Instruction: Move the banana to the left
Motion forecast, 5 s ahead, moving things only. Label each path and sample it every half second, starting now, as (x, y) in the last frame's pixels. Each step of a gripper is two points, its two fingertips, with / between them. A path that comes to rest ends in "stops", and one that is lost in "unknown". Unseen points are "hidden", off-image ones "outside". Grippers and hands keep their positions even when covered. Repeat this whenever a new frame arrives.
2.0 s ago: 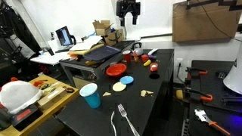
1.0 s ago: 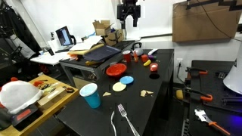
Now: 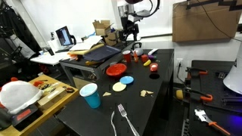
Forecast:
gripper: (135, 41)/(126, 46) (141, 45)/(133, 50) (149, 49)/(140, 54) (151, 53)/(141, 58) (153, 54)/(143, 57) (156, 55)/(146, 58) (153, 56)/(143, 59) (154, 57)/(144, 59) (155, 58)/(145, 60) (155, 58)/(145, 61) (155, 61)/(145, 63)

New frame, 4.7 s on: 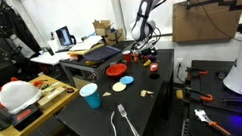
yellow toy banana: (147, 63) (148, 62) (148, 62) (148, 62) (148, 62) (148, 62) (149, 62) (150, 62) (149, 60) (144, 58) (141, 60)
gripper: (155, 60)/(145, 63) (155, 59)/(146, 61) (158, 56)/(149, 57) (155, 57)/(146, 58) (155, 58)/(146, 59) (156, 58)/(147, 60) (157, 60)/(148, 62) (154, 63)/(151, 63) (152, 61)/(149, 61) (147, 58)/(144, 58) (143, 60)/(140, 61)

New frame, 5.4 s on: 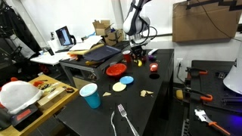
yellow toy banana: (138, 62) (140, 65) (141, 67) (139, 68) (136, 69) (130, 73) (126, 80) (123, 90) (114, 100) (107, 110) (103, 116)
gripper: (142, 63)/(138, 64) (143, 66)/(140, 67) (145, 67)/(142, 69) (145, 68)/(142, 69) (142, 68)/(139, 70) (133, 73)/(130, 75) (130, 79)/(127, 82) (127, 89)/(125, 91) (119, 99)/(116, 102) (108, 111)/(105, 115) (100, 123)/(95, 128)

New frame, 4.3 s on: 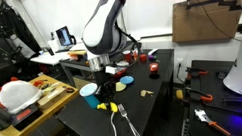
yellow toy banana: (108, 107) (105, 113) (101, 120) (98, 126) (99, 130) stops
gripper: (113, 105)/(110, 108) (103, 119)/(99, 124) (101, 124)/(96, 129) (103, 124)/(99, 129) (104, 119)/(96, 129) (104, 109)/(93, 124) (111, 94)/(102, 106) (120, 77)/(112, 87) (124, 64)/(118, 71) (127, 54)/(120, 60) (130, 49)/(122, 54)

